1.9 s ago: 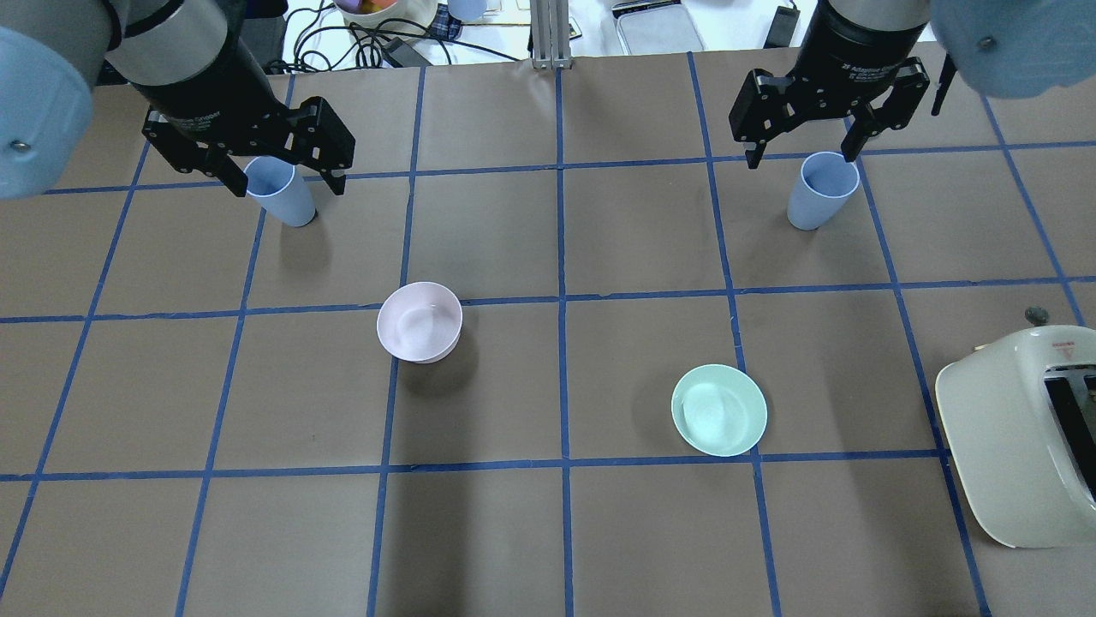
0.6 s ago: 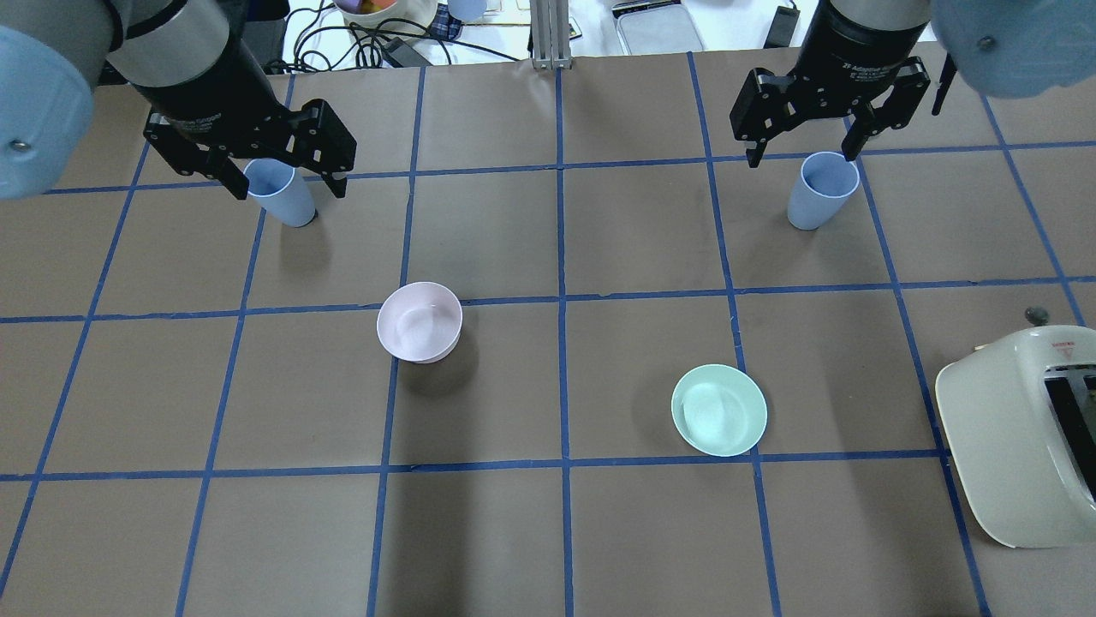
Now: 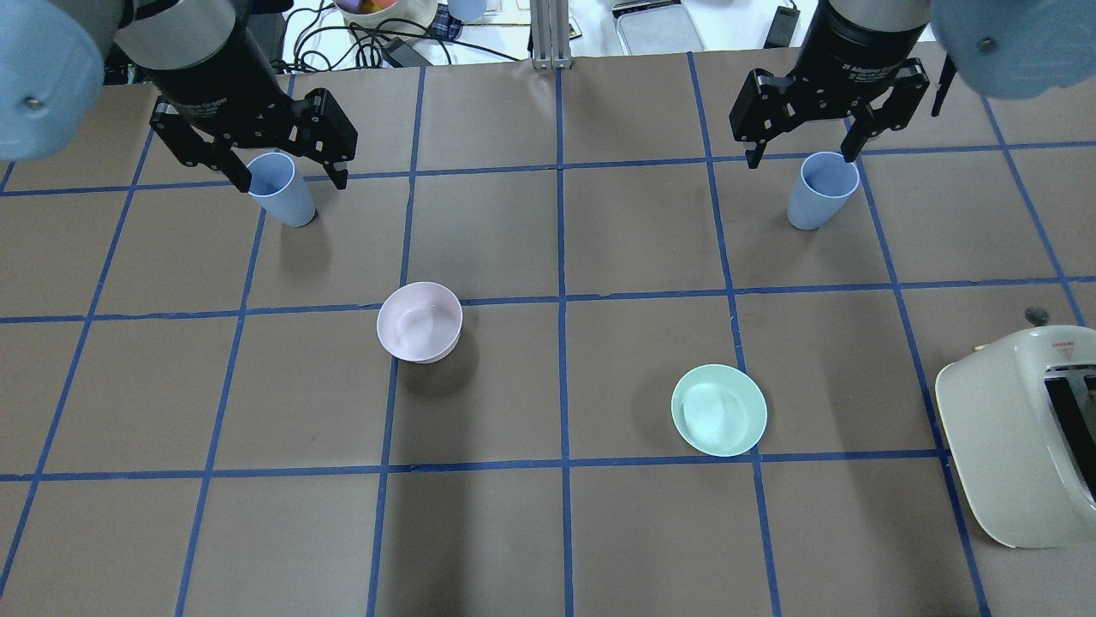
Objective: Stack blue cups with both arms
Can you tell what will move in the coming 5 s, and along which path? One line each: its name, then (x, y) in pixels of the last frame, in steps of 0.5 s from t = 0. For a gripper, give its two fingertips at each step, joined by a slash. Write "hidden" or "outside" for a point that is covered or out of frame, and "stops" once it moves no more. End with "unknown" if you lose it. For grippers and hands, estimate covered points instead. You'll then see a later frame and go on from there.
blue cup: (281, 190) (281, 190) (281, 190) (281, 190) (335, 194) (414, 199) (493, 204) (539, 257) (553, 272) (558, 272) (562, 271)
robot's left gripper: (253, 184)/(340, 180) (266, 143)/(335, 140) (259, 160)/(320, 158) (274, 179)/(313, 177) (302, 173)/(304, 173) (403, 166)/(405, 166) (533, 201)/(536, 202) (569, 255)/(571, 255) (574, 264)/(580, 265) (518, 230)/(576, 232) (382, 191)/(467, 186)
robot's right gripper: (753, 161)/(841, 156) (754, 160)/(841, 155) (754, 161)/(841, 156) (753, 165)/(840, 160) (752, 165)/(840, 160) (755, 166)/(842, 160) (755, 166)/(843, 160) (759, 167)/(846, 161) (762, 166)/(850, 160) (784, 153)/(872, 148) (850, 125)/(932, 126)

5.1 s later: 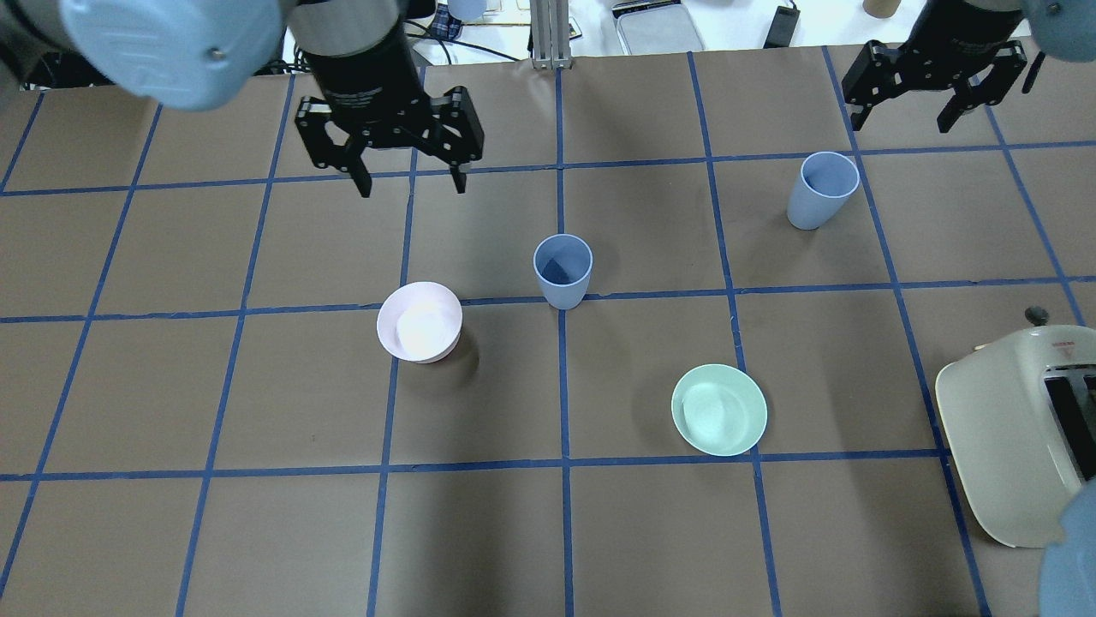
blue cup: (822, 190) (822, 190) (822, 190) (822, 190) (822, 190) (822, 190) (823, 189) (824, 187) (825, 185) (799, 163) (697, 161)
robot's left gripper: (356, 193)/(442, 187) (295, 201)/(383, 196) (273, 204)/(363, 199) stops
robot's right gripper: (860, 124)/(939, 126) (861, 129)/(930, 134) (849, 134)/(915, 141) (847, 137)/(912, 144) (848, 140)/(914, 147) (844, 146)/(909, 153) (834, 162)/(896, 169) (831, 194)/(868, 198) (850, 182)/(853, 182) (808, 154)/(811, 154) (689, 156)/(692, 156)

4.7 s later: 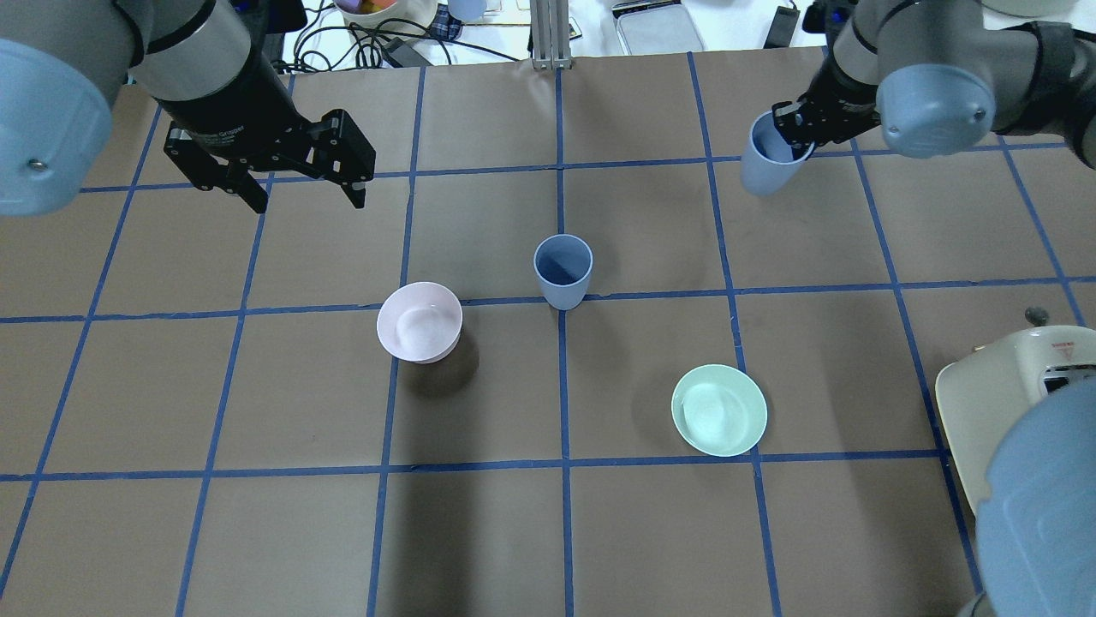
blue cup: (774, 153) (650, 166) (581, 191) (566, 217) (563, 232) (563, 241) (562, 251) stops
robot's right gripper: (766, 151)/(770, 151) (644, 168)/(648, 168) (604, 196)/(608, 196) (592, 218)/(596, 218) (592, 231)/(595, 231) (581, 233)/(606, 234) (594, 190)/(660, 186) (738, 129)/(818, 122) (777, 128)/(866, 121) stops

